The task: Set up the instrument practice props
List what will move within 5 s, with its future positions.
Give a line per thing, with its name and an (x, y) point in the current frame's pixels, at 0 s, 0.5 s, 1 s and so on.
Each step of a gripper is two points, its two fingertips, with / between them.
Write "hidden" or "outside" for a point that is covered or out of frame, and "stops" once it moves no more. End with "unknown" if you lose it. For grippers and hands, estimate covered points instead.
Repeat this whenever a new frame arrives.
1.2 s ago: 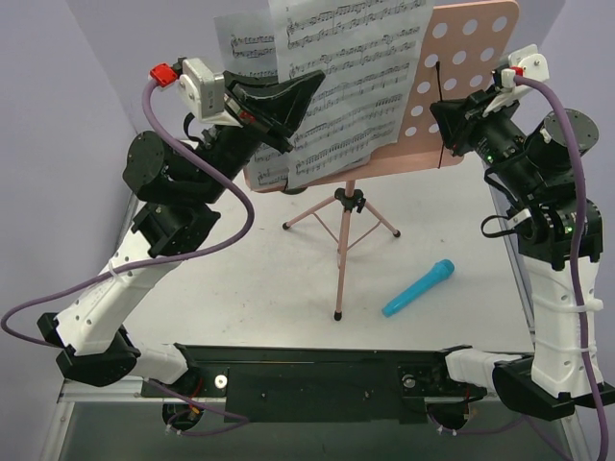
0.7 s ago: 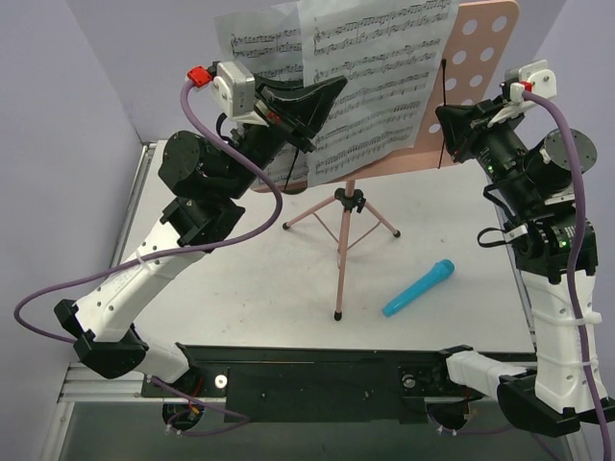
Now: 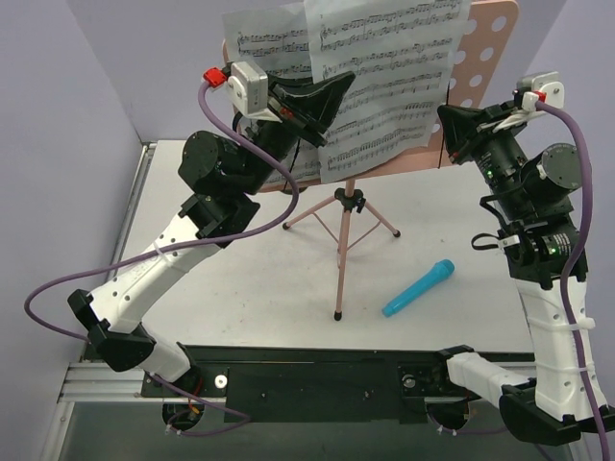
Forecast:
sheet music page: (381, 79) (385, 81) (408, 81) (431, 81) (443, 83) (450, 84) (452, 82) (452, 82) (448, 80) stops
robot's left gripper: (352, 71)/(352, 71) (339, 70)/(339, 70) (357, 62)/(357, 62) (399, 75)/(399, 75) (413, 75)/(413, 75) (421, 76)/(421, 76) (423, 70)/(423, 70) (424, 72)/(424, 72) (411, 61)/(422, 71) (390, 64)/(406, 81) (331, 110)/(353, 138)
robot's right gripper: (441, 107)/(441, 107) (443, 109)/(443, 109) (443, 111)/(443, 111) (443, 113)/(443, 113) (443, 113)/(443, 113) (443, 114)/(443, 114) (444, 115)/(444, 115) (442, 116)/(445, 115) (437, 122)/(447, 117) (444, 135)/(457, 130) (440, 166)/(452, 161)

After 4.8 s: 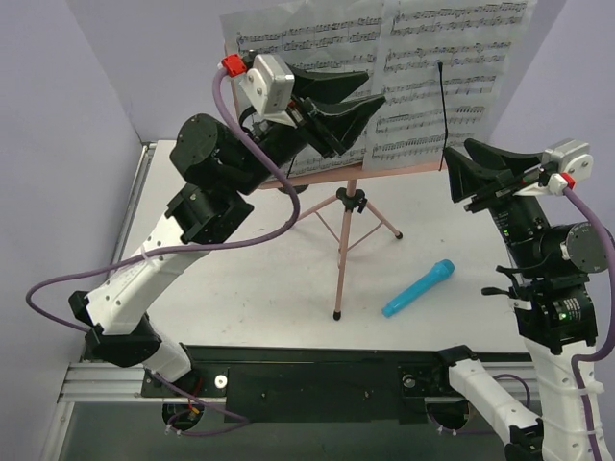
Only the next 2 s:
robot's left gripper: (366, 74)/(385, 96) (295, 174)/(316, 200) (255, 243)/(282, 262) (253, 268)/(282, 278) (242, 269)/(275, 274)
robot's right gripper: (448, 145)/(461, 139) (433, 190)/(444, 185) (397, 250)/(406, 248) (384, 267)/(408, 272) (386, 265)/(411, 274)

